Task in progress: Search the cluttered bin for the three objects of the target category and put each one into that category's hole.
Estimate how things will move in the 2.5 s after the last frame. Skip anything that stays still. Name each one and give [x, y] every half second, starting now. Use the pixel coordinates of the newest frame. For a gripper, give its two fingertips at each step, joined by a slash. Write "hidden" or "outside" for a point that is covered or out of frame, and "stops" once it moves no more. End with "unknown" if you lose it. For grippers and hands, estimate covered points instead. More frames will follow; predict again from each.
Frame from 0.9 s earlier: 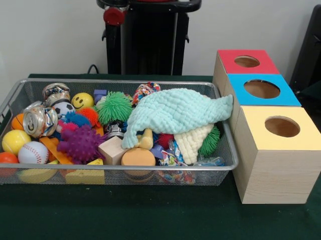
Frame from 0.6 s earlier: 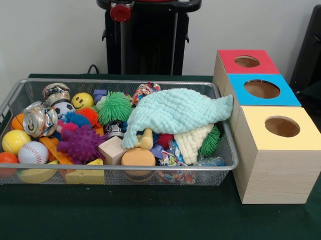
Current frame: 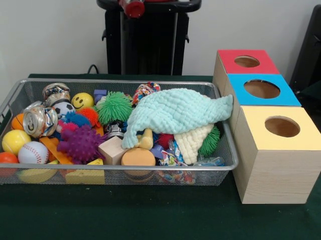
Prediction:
gripper: [126, 36]/[122, 29] [139, 39]/[133, 32] [145, 44]/[140, 36] [149, 48]/[145, 41] [154, 53]/[150, 46] [151, 55]/[148, 47]

